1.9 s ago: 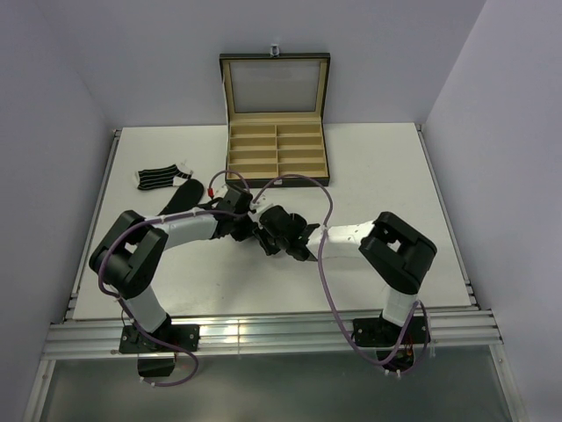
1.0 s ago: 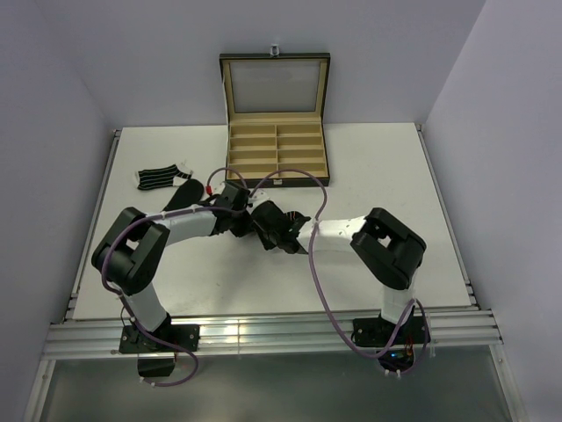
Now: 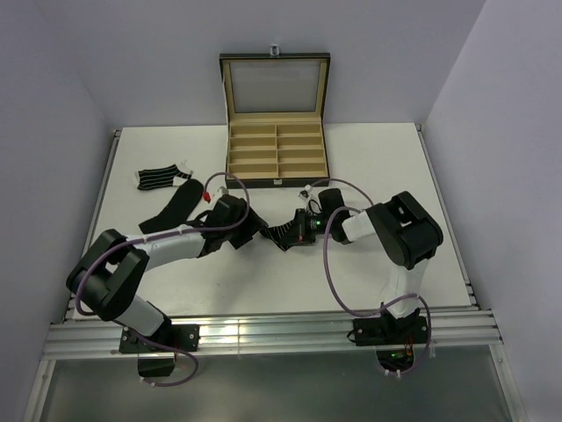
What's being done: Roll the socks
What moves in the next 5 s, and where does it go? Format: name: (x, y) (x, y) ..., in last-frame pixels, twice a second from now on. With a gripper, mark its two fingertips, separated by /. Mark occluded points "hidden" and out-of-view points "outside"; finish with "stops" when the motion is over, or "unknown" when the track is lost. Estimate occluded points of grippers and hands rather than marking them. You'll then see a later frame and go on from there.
robot's left gripper: (252, 236)/(266, 224) (258, 239)/(273, 229) (264, 237)/(274, 230) (271, 233)/(274, 231) (269, 235)/(270, 234) (265, 236)/(266, 235) (264, 236)/(265, 236) (264, 236)/(265, 236) (265, 236)/(266, 235) (265, 236)/(266, 235) (261, 238)/(270, 233)

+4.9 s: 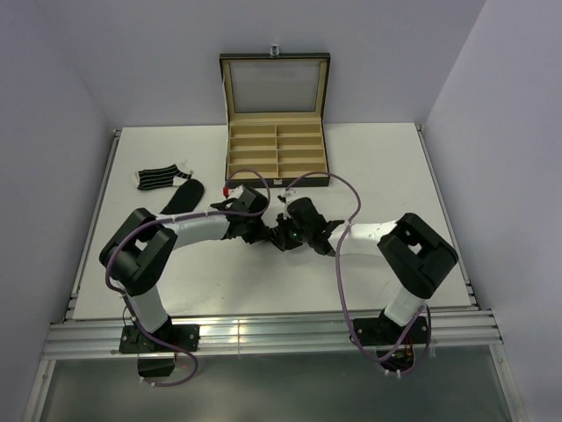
black sock with white stripes: (289, 233) (292, 228) (296, 226) (297, 226) (297, 226) (298, 226) (299, 228) (299, 228) (299, 228) (301, 227) (304, 227)
robot's left gripper: (263, 237)/(268, 235) (255, 241)/(273, 229) (261, 238)/(276, 229) (260, 239)/(273, 232) (266, 234)/(278, 228) (272, 231)/(278, 227) (277, 228)/(280, 227) (277, 229)/(280, 227) (277, 229)/(280, 228) (264, 238)/(281, 229) (271, 237)/(285, 230)
robot's right gripper: (277, 240)/(277, 240) (282, 238)/(282, 238) (286, 237)/(286, 237) (287, 237)/(287, 237) (287, 237)/(287, 237) (287, 237)/(287, 237) (291, 229)/(296, 230) (291, 235)/(298, 235) (292, 239)/(293, 239) stops

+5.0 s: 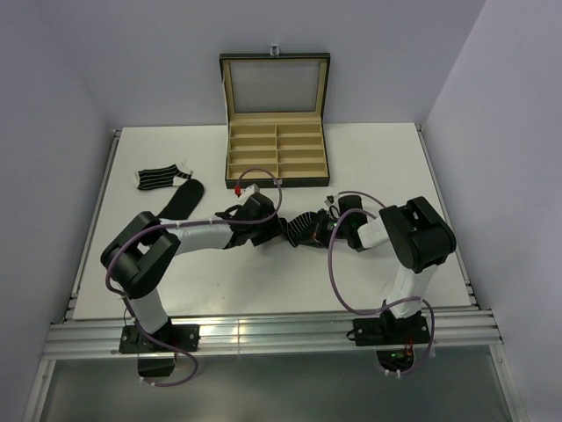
robot's left gripper: (270, 237)/(285, 230) (281, 231)/(286, 228) (283, 230)/(286, 229) (282, 230)/(285, 229) (282, 230)/(284, 229) (278, 227)/(281, 226) (267, 237)/(285, 226) (273, 237)/(290, 228) (286, 230)/(298, 224) (291, 229)/(292, 229) (290, 229)/(292, 229)
robot's right gripper: (295, 241)/(295, 241) (295, 241)/(295, 241) (294, 239)/(300, 239) (289, 236)/(295, 234) (286, 240)/(293, 237) (287, 237)/(287, 237) (297, 236)/(297, 236) (297, 241)/(297, 241) (298, 241)/(298, 241) (299, 238)/(302, 241) (317, 221)/(321, 223)

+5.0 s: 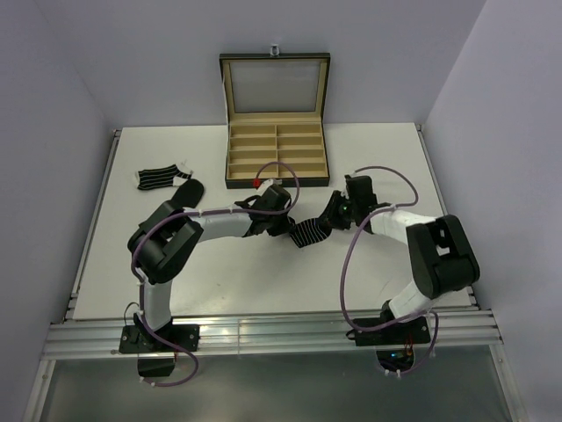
black sock with white stripes: (312, 230) (309, 225) (308, 228) (306, 228) (299, 224) (299, 225) (299, 225) (300, 225) (301, 223) stops
robot's left gripper: (290, 229)/(292, 229) (288, 230)/(289, 229) (287, 230)/(289, 229) (287, 230)/(289, 229) (281, 230)/(282, 230) (282, 232)/(283, 232) (283, 232)/(284, 231) (283, 232)/(284, 231) (276, 233)/(291, 229) (269, 235)/(288, 228) (278, 229)/(292, 223)
robot's right gripper: (317, 221)/(322, 223) (310, 212)/(314, 213) (308, 217)/(313, 218) (298, 224)/(303, 225) (293, 218)/(297, 219) (293, 218)/(297, 219) (299, 225)/(305, 225) (293, 238)/(298, 238) (297, 239)/(297, 239) stops

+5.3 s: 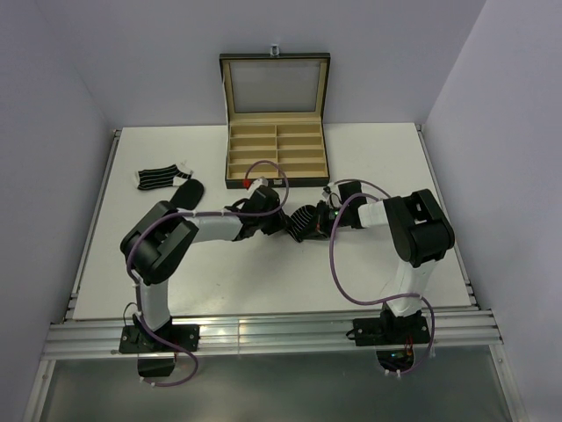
robot's left gripper: (284, 226)/(290, 223) (285, 226)/(287, 225) (281, 228)/(283, 227) (280, 228)/(282, 228) (279, 227)/(281, 227) (267, 231)/(286, 222) (266, 233)/(284, 225) (275, 228)/(288, 222) (277, 227)/(293, 219) (284, 224)/(289, 221) (285, 224)/(288, 223)
robot's right gripper: (300, 236)/(300, 236) (301, 228)/(307, 229) (289, 238)/(296, 235) (286, 241)/(293, 237) (286, 238)/(286, 238) (290, 232)/(290, 232) (292, 236)/(292, 236) (294, 237)/(294, 237) (295, 236)/(295, 236) (295, 237)/(295, 237) (298, 229)/(303, 231)

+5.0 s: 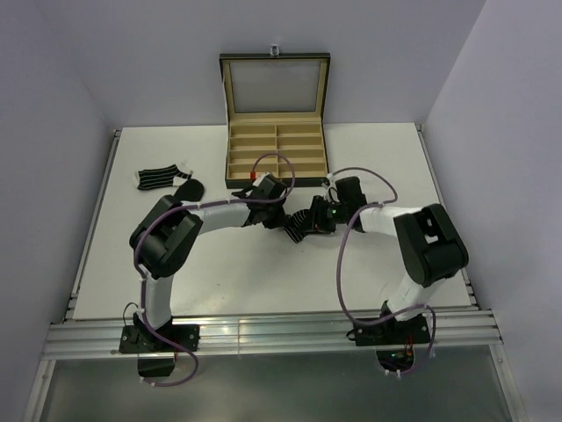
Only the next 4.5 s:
robot's left gripper: (285, 224)/(288, 223) (283, 226)/(285, 225) (283, 226)/(285, 225) (275, 226)/(287, 220) (265, 231)/(284, 221) (272, 229)/(289, 221) (281, 226)/(284, 224) stops
robot's right gripper: (298, 229)/(303, 231) (289, 236)/(296, 233) (286, 239)/(293, 236) (287, 235)/(287, 235) (290, 235)/(290, 235) (288, 239)/(288, 239) (289, 239)/(289, 239) (291, 230)/(298, 230) (287, 241)/(296, 237) (289, 242)/(291, 241)

